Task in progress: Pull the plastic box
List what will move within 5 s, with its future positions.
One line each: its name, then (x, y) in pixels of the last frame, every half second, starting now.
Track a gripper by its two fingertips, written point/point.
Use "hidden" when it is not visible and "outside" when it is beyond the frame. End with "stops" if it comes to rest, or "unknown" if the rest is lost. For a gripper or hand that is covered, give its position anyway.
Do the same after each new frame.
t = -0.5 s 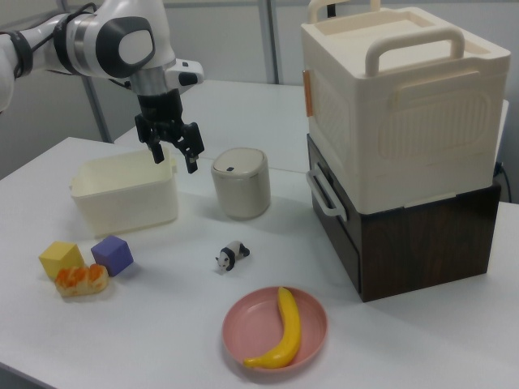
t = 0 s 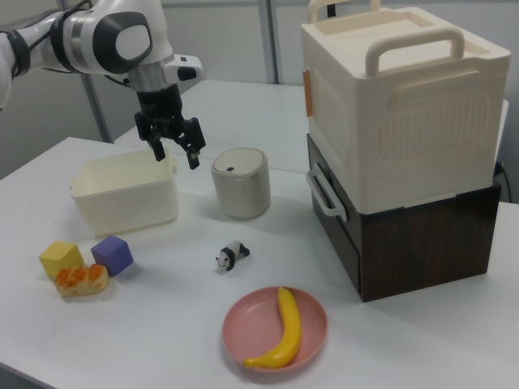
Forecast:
gripper: (196, 168)/(165, 161) (195, 165)/(163, 158) (189, 163)/(158, 157) (171, 167)/(140, 162) (150, 171)/(119, 166) (155, 183)/(122, 184) (150, 164)/(116, 170) (137, 178)/(103, 187) (133, 191)/(99, 203) (149, 188)/(114, 200) (148, 154)/(113, 155)

